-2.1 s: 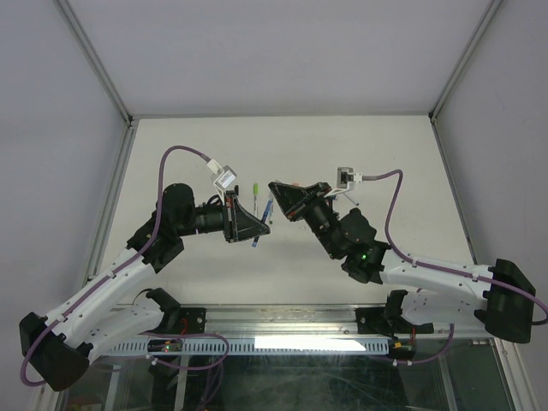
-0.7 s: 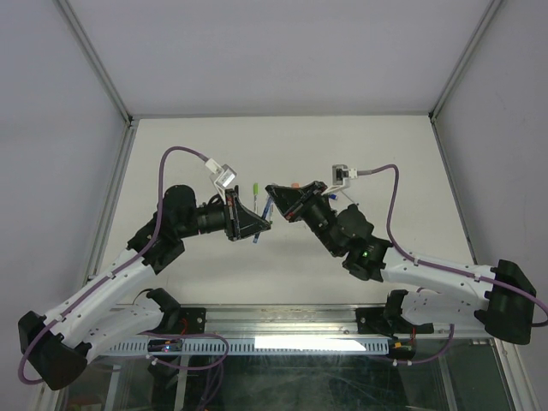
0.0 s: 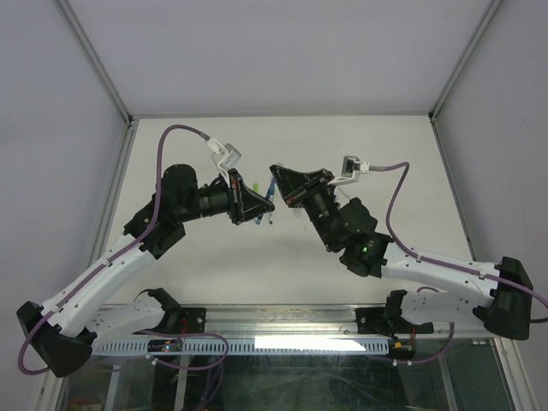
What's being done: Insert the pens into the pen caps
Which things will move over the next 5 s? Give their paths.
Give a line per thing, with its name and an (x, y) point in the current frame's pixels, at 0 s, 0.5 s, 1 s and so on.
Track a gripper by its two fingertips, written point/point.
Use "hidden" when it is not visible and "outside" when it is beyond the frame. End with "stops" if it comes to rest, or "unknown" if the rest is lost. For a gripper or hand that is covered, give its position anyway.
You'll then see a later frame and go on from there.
blue pen: (266, 199) (266, 205) (261, 187) (247, 186) (237, 205) (233, 210) (230, 209) (228, 208) stops
clear pen cap: (277, 170) (278, 181) (269, 160) (251, 159) (240, 184) hidden hidden hidden hidden (225, 193) (225, 193)
robot's left gripper: (272, 200)/(273, 201) (270, 209)/(271, 210) (268, 193)/(269, 195) (252, 183)/(254, 184) (238, 211)/(240, 211) (225, 216)/(227, 216) (224, 215)/(226, 215) (223, 212)/(230, 212) (217, 188)/(228, 188) (216, 205)/(226, 205) (217, 204)/(227, 204)
robot's right gripper: (269, 171)/(271, 171) (261, 203)/(262, 203) (259, 192)/(264, 191) (283, 210)/(295, 207) (297, 228)/(314, 229) (302, 248)/(316, 248) (299, 251)/(313, 250) (306, 249)/(322, 248) (317, 218)/(335, 216) (335, 198)/(350, 197) (349, 195)/(361, 194)

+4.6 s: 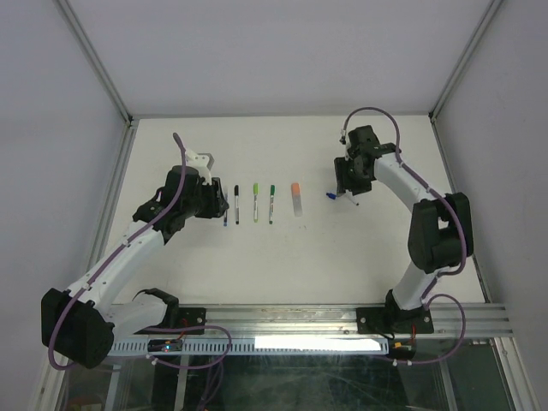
white marker with blue tip: (348, 196) (350, 196) (352, 195) (351, 205) (333, 226) (256, 289) (218, 336) (218, 336) (218, 336) (218, 336) hidden
robot's left gripper: (217, 204)/(227, 205) (217, 204)/(227, 205) (217, 205)/(227, 205) (218, 205)/(227, 206) (225, 204)/(233, 204) (237, 223)/(243, 221) (234, 223)/(241, 221) (232, 223)/(239, 221) (218, 197)/(226, 197) (211, 203)/(220, 203) (211, 203)/(219, 203)
robot's right gripper: (340, 194)/(353, 193) (349, 198)/(360, 197) (353, 200)/(358, 200) (356, 209)/(357, 209) (334, 231)/(335, 231) (311, 259)/(312, 259) (296, 262)/(301, 260) (275, 268)/(283, 263) (238, 294)/(242, 280) (218, 340)/(213, 325) (214, 346)/(209, 334)

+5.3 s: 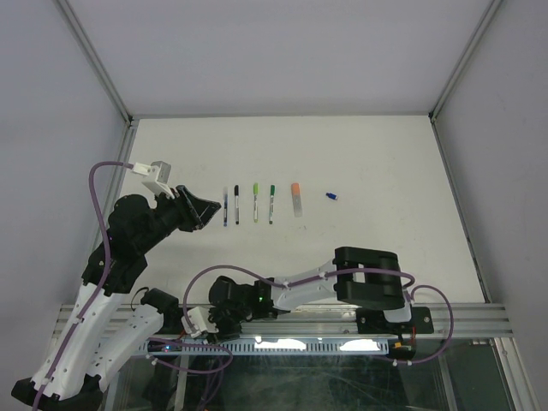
robot's right gripper: (215, 344)/(211, 335) (211, 344)/(208, 337) (209, 340)/(209, 339) (245, 297)/(245, 296) (271, 274)/(270, 268) (270, 255)/(276, 246) (276, 264)/(289, 270) (277, 264)/(291, 275) (279, 265)/(289, 274) (286, 265)/(290, 267) (287, 261)/(294, 260)

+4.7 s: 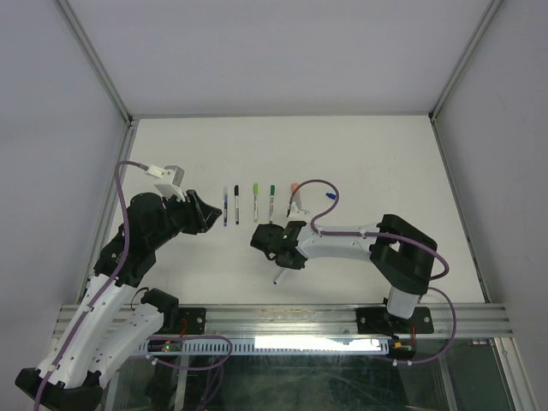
white marker with blue tip: (282, 272) (280, 275) (277, 278) (279, 278) (286, 264) (294, 252) (300, 248) stops
robot's left gripper: (210, 209)/(220, 210) (211, 209)/(221, 210) (211, 208)/(220, 209) (210, 208)/(220, 208) (213, 209)/(223, 210) (234, 229)/(241, 228) (246, 242)/(253, 242) (254, 250)/(261, 250) (271, 251)/(280, 251) (277, 251)/(287, 250) (292, 251)/(305, 252)
robot's right gripper: (289, 261)/(294, 262) (284, 260)/(296, 259) (279, 267)/(292, 272) (275, 275)/(285, 279) (283, 270)/(284, 270) (296, 250)/(297, 250) (299, 245)/(303, 245) (303, 244)/(303, 244) (304, 246)/(305, 246) (308, 242)/(311, 243) (334, 222)/(342, 225)

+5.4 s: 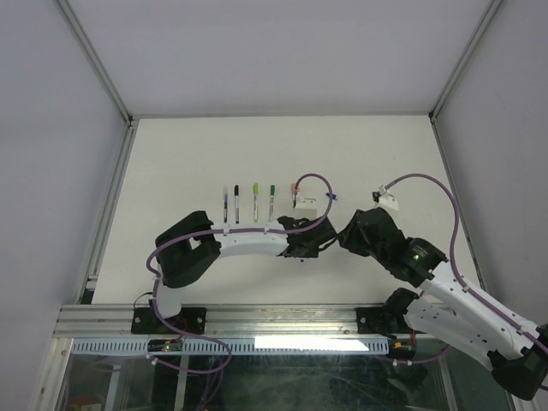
robot's left gripper: (297, 249)/(310, 250) (299, 255)/(303, 255) (286, 261)/(289, 261) (285, 266)/(287, 267) (292, 268)/(294, 269) (291, 269)/(295, 271) (295, 272)/(300, 275) (298, 274)/(300, 275) (293, 275)/(295, 276) (295, 275)/(297, 276) (293, 278)/(297, 280)
robot's right gripper: (339, 235)/(347, 238) (341, 240)/(349, 243) (326, 252)/(334, 255) (314, 253)/(321, 258) (297, 259)/(303, 265) (294, 259)/(299, 265) (316, 258)/(321, 264) (315, 262)/(320, 268) (300, 261)/(306, 266) (300, 263)/(305, 268) (316, 260)/(320, 266)

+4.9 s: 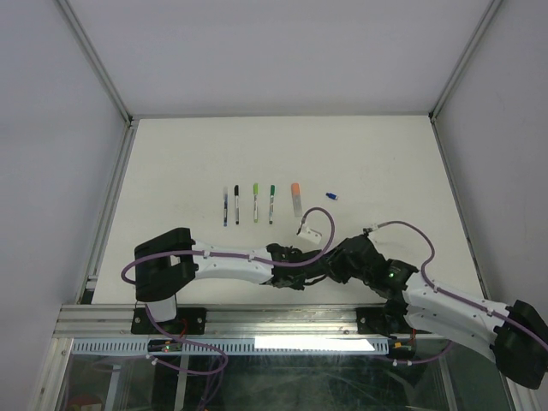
robot's left gripper: (293, 278)/(297, 280) (295, 280)/(296, 281) (293, 279)/(294, 279) (292, 278)/(295, 280) (299, 276)/(310, 281) (301, 284)/(305, 286) stops
robot's right gripper: (315, 260)/(319, 266) (324, 261)/(328, 267) (325, 263)/(329, 269) stops

